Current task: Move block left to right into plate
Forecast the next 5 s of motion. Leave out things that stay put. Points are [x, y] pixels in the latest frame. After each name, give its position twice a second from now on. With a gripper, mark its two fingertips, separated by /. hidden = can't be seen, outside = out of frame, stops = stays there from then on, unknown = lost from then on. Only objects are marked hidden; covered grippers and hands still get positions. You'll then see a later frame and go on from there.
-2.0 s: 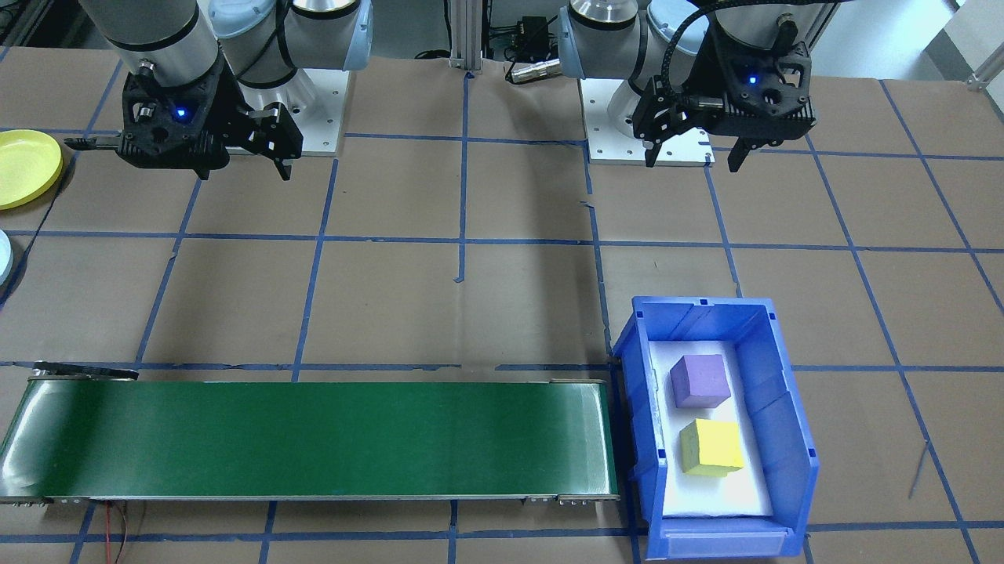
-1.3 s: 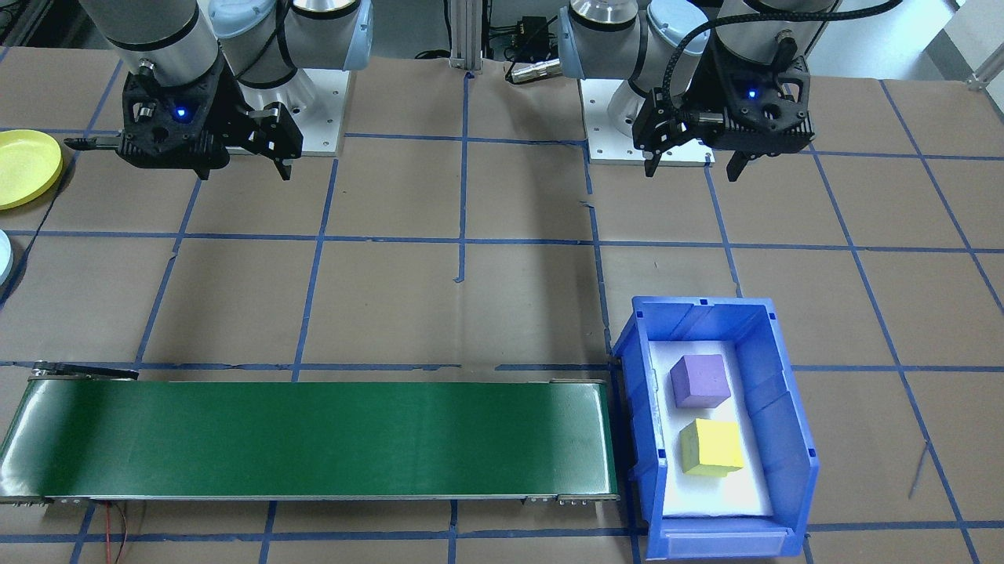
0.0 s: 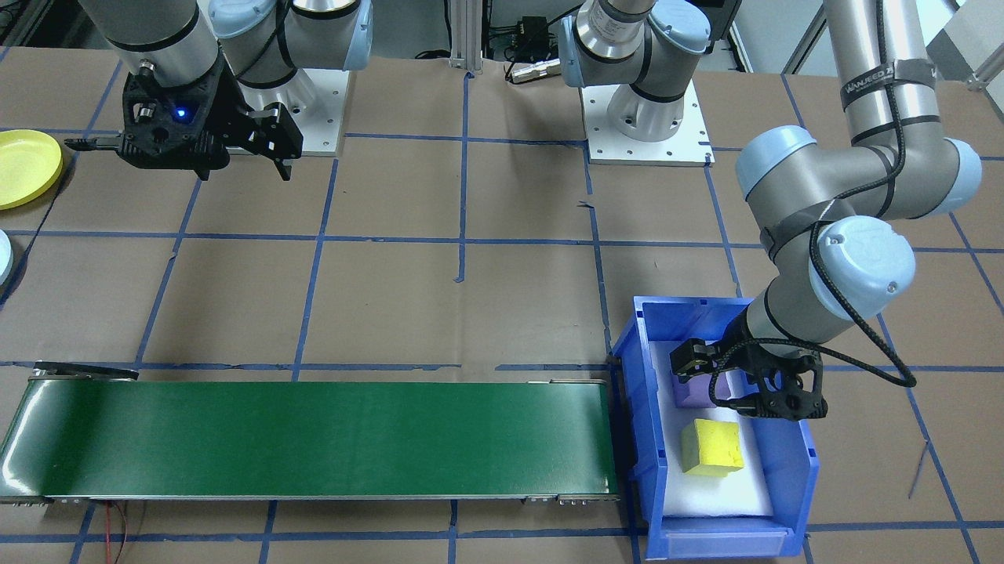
purple block: [700, 379] [700, 379] [700, 379] [677, 385] [647, 392] [616, 402] [584, 421] [556, 431] [533, 431] [510, 431] [485, 431]
robot's left gripper: [748, 379]/[684, 378] [724, 378]/[675, 378] [709, 386]/[687, 385] [747, 385]/[721, 385] [707, 364]/[677, 363] [626, 403]/[597, 401] [606, 424]/[555, 421] [603, 426]/[537, 424] [624, 417]/[552, 415] [726, 434]/[653, 438] [759, 454]/[691, 452]
robot's right gripper: [285, 174]/[210, 174] [285, 174]/[210, 174] [285, 174]/[210, 174] [285, 174]/[210, 174] [285, 174]/[210, 174] [285, 174]/[210, 174] [285, 174]/[210, 174] [285, 174]/[210, 174] [284, 192]/[209, 192] [302, 284]/[229, 288] [324, 381]/[255, 381]

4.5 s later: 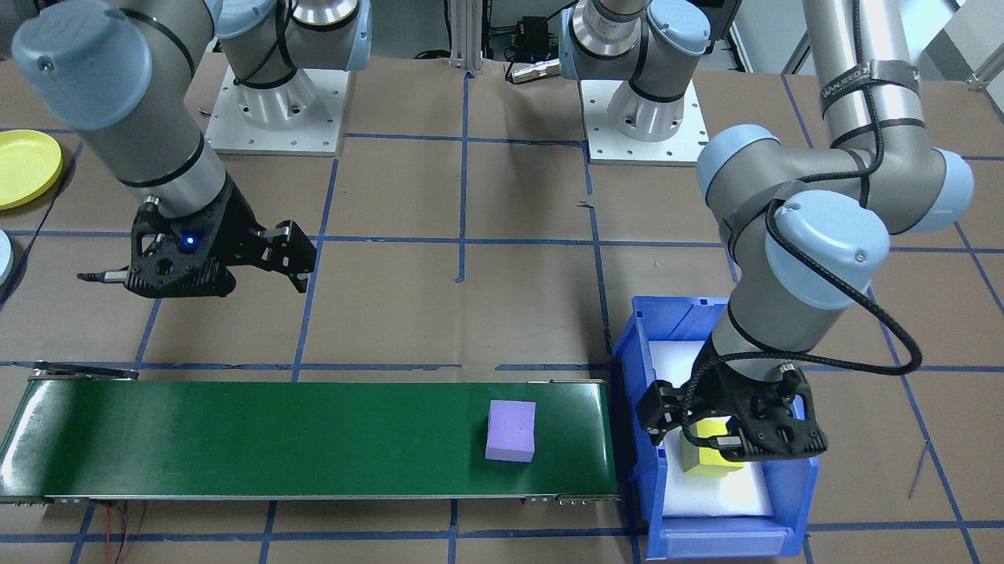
purple block: [510, 431] [484, 431] [459, 431] [433, 431] [408, 431] [382, 431] [356, 432] [330, 433] [241, 421] [121, 402] [16, 385]
yellow block: [711, 447] [712, 448] [713, 449] [717, 444] [724, 432] [730, 421] [668, 413] [600, 407] [572, 410] [565, 419] [556, 426]
robot's left gripper: [728, 435]/[655, 439] [759, 455]/[691, 452] [745, 460]/[682, 453] [720, 460]/[692, 457] [727, 460]/[705, 459] [742, 430]/[719, 430] [668, 398]/[644, 397] [600, 406]/[577, 404] [583, 421]/[561, 419] [578, 434]/[554, 431] [598, 435]/[533, 426]
robot's right gripper: [302, 287]/[229, 290] [324, 382]/[256, 383] [345, 406]/[281, 407] [351, 405]/[289, 405] [351, 404]/[289, 405] [353, 405]/[291, 405] [356, 408]/[295, 409] [358, 416]/[298, 417] [337, 431]/[315, 432] [234, 429]/[208, 435] [8, 365]/outside

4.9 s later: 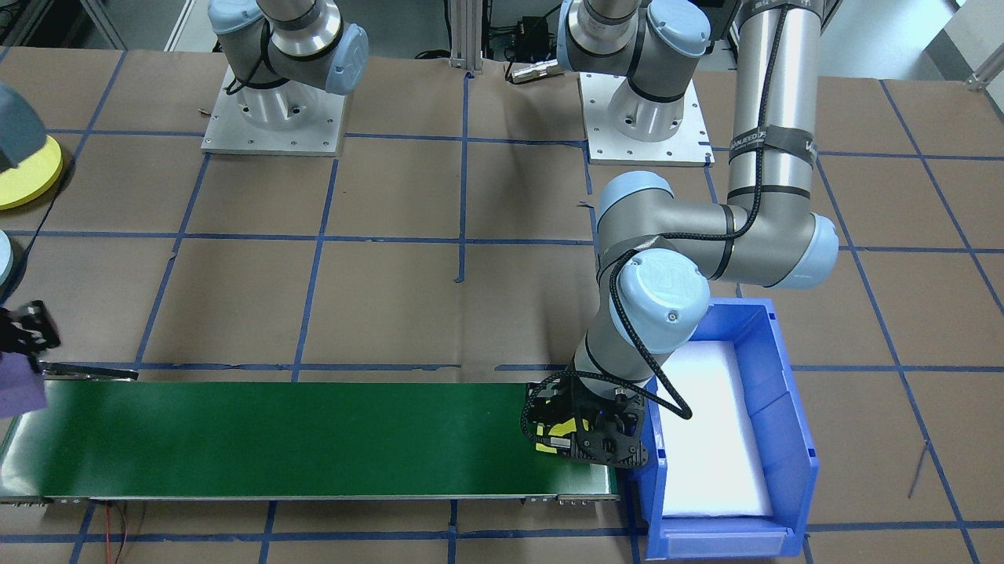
yellow block: [559, 426] [539, 426] [520, 426] [501, 426] [476, 426] [451, 426] [426, 426] [401, 426] [376, 426] [350, 426] [325, 427]
robot's left gripper: [599, 434]/[534, 426] [613, 411]/[543, 402] [702, 278]/[621, 274] [745, 176]/[663, 174] [760, 175]/[678, 170] [734, 182]/[656, 174] [733, 190]/[656, 181] [737, 191]/[659, 182] [762, 186]/[682, 182] [758, 188]/[679, 184] [746, 189]/[668, 182]
robot's right gripper: [35, 376]/[4, 386] outside outside outside [12, 289]/outside [107, 343]/[33, 357] [226, 389]/[160, 390] [288, 417]/[231, 411] [322, 417]/[269, 408] [336, 415]/[284, 405] [341, 421]/[291, 410]

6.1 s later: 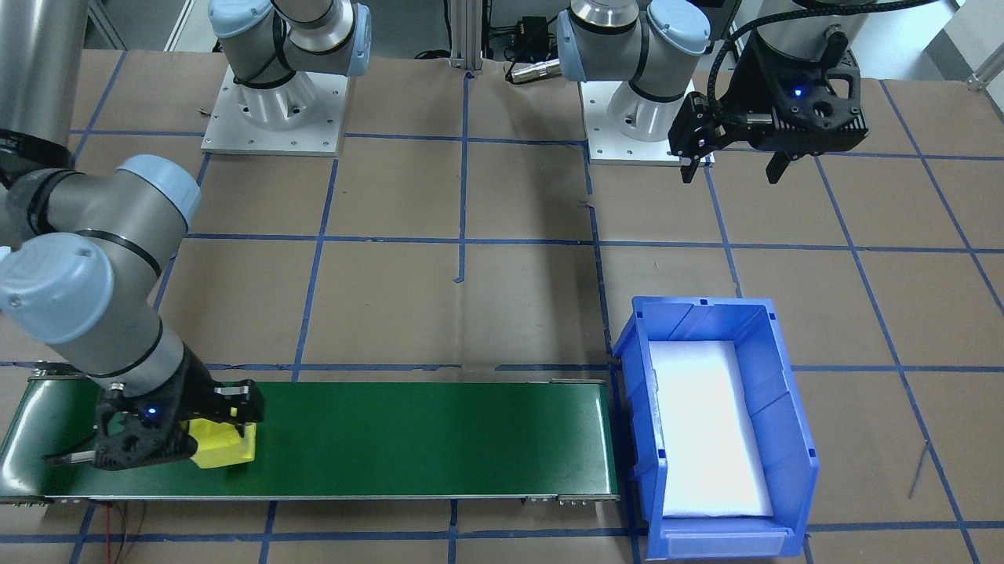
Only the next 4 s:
yellow block: [223, 437] hidden hidden hidden hidden [8, 169] stops
robot's right gripper: [245, 433]/[211, 438] [29, 367]/outside outside outside [20, 162]/outside [6, 165]/outside [55, 233]/outside [166, 295]/[97, 300] [250, 275]/[171, 281]

